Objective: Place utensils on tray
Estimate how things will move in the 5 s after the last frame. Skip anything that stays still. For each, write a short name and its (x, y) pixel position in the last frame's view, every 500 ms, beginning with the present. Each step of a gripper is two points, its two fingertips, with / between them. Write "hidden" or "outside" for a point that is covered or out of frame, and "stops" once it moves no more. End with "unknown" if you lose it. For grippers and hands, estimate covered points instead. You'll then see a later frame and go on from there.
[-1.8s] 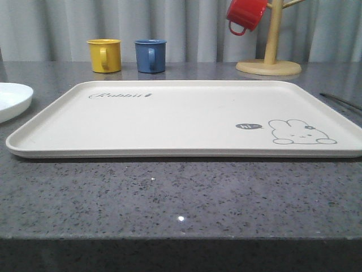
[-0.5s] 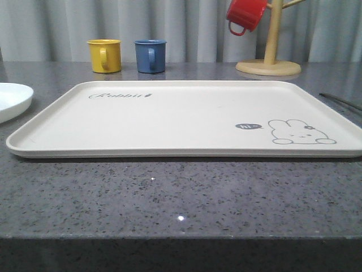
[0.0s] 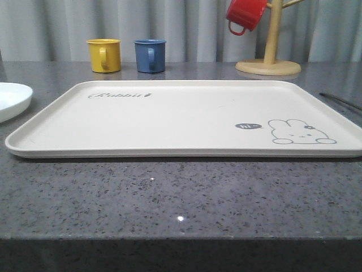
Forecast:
white plate: (12, 101) (12, 101) (12, 101) (12, 101) (12, 101) (12, 101) hidden hidden hidden (78, 30) (121, 97)
left gripper: outside outside outside outside outside outside outside outside outside (113, 20)/(105, 18) (164, 100)/(150, 92)

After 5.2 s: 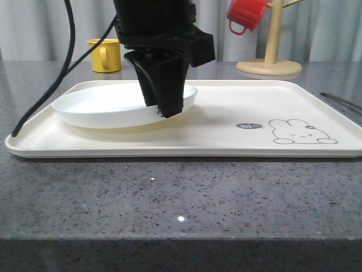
left gripper: (171, 116)/(156, 106) (181, 89)/(161, 85) (122, 34)/(108, 36) outside outside outside outside outside outside outside outside
right gripper: outside outside outside outside outside outside outside outside outside (346, 102)/(361, 104) (343, 111)/(361, 113)

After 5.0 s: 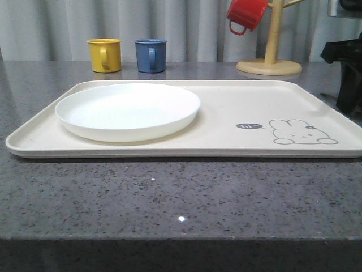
metal fork: (344, 101) (344, 95) (314, 57) (242, 97) (234, 111) (230, 117) stops
right gripper: (343, 111)/(361, 113) (356, 104)/(361, 107) (293, 55)/(301, 56) (229, 95)/(238, 95) (220, 107)/(234, 108) (220, 81)/(241, 82) (280, 50)/(300, 51) outside outside outside outside

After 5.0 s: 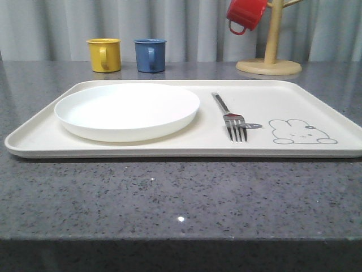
pair of metal chopsticks: hidden (334, 61) (279, 103) (268, 118) stops
right gripper: outside (336, 68)/(347, 69) (275, 109)/(286, 110) (264, 122)/(276, 123) (256, 109)/(280, 111) outside outside outside outside outside (334, 45)/(343, 46)

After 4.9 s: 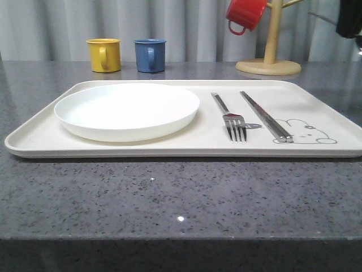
metal spoon: (347, 31) (317, 96) (319, 116) (319, 122) stops
right gripper: (341, 35)/(350, 37) (303, 90)/(311, 91) (304, 110)/(312, 112) (298, 112)/(318, 112) (306, 29)/(318, 31) outside outside outside outside outside outside

